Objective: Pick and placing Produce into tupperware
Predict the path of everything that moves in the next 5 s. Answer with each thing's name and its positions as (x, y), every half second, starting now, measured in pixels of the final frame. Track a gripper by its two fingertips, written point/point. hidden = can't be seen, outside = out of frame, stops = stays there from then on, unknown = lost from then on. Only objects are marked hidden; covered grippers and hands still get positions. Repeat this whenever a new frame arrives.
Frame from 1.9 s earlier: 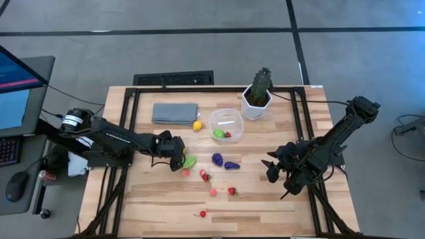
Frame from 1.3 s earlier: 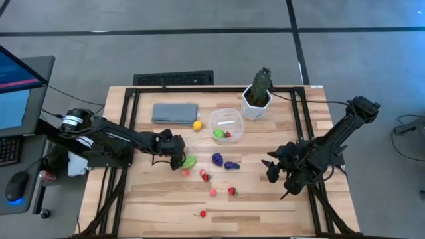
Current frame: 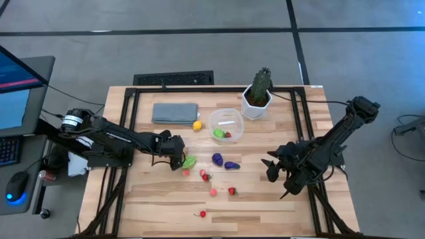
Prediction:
yellow lemon: (182, 151) hidden hidden hidden hidden hidden (189, 144) (199, 133) (207, 126) (216, 124) (222, 121)
robot's left gripper: (179, 147)/(182, 155) (178, 147)/(182, 155) (177, 147)/(180, 156) (177, 147)/(180, 156) (177, 148)/(180, 156) (181, 147)/(184, 155) (187, 141)/(190, 149) (200, 126)/(204, 134) (207, 122)/(210, 130) (217, 120)/(220, 128) (223, 117)/(226, 124)

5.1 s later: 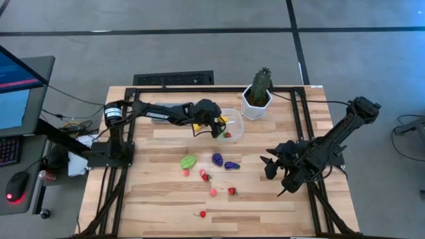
robot's left gripper: (222, 116)/(225, 123) (220, 116)/(223, 123) (220, 116)/(223, 123) (220, 115)/(223, 123) (219, 112)/(222, 121) (206, 119)/(208, 128) (196, 118)/(199, 127) (193, 118)/(198, 125) (192, 119)/(199, 124) stops

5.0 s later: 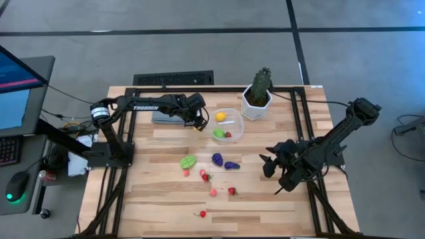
yellow lemon: (197, 125) hidden hidden hidden hidden hidden hidden hidden (210, 117) (213, 116) (217, 115)
robot's left gripper: (194, 116)/(201, 122) (195, 120)/(201, 126) (194, 123)/(200, 129) (195, 125)/(201, 131) (196, 125)/(201, 130) (197, 125)/(202, 130) (198, 122)/(203, 127) (196, 123)/(200, 128) (201, 117)/(206, 122) (209, 118)/(214, 123) (214, 115)/(219, 120)

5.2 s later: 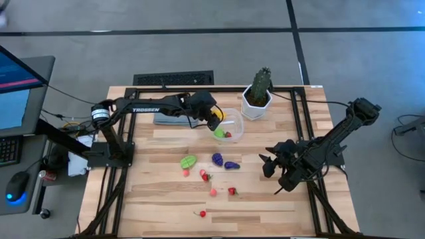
yellow lemon: (218, 114) (221, 116) (224, 117) (224, 118) (222, 119) (222, 121) (224, 121) (225, 120) (227, 120) (232, 119) (234, 119)
robot's left gripper: (215, 114)/(219, 119) (219, 117)/(223, 122) (222, 116)/(226, 122) (223, 116)/(226, 123) (221, 120)/(224, 126) (221, 121)/(223, 127) (221, 121)/(223, 127) (220, 119)/(224, 129) (217, 121)/(218, 131) (191, 134)/(191, 144) (189, 133)/(191, 144)

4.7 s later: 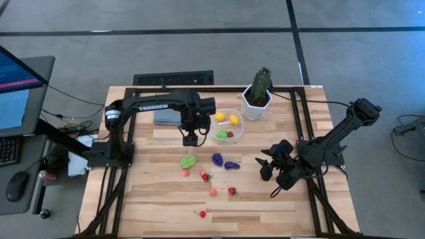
robot's left gripper: (191, 134)/(192, 145) (184, 134)/(187, 146) (179, 146)/(185, 156) (176, 157)/(183, 166) (179, 154)/(186, 163) (183, 154)/(188, 167) (183, 150)/(190, 161) (185, 156)/(191, 167) stops

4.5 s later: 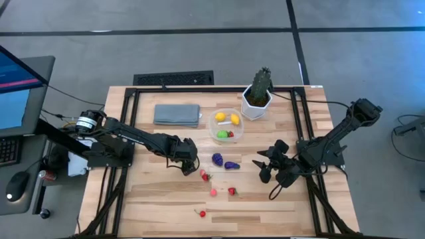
light green ridged vegetable: hidden hidden hidden hidden hidden hidden hidden hidden (210, 142) (213, 136) (215, 131)
robot's left gripper: (185, 152)/(191, 164) (185, 153)/(191, 165) (185, 154)/(191, 166) (186, 156)/(191, 168) (186, 158)/(190, 169) (187, 158)/(190, 165) (195, 153)/(198, 160) (203, 147)/(206, 155) (211, 138)/(214, 147) (213, 131)/(216, 140) (214, 125)/(217, 134)

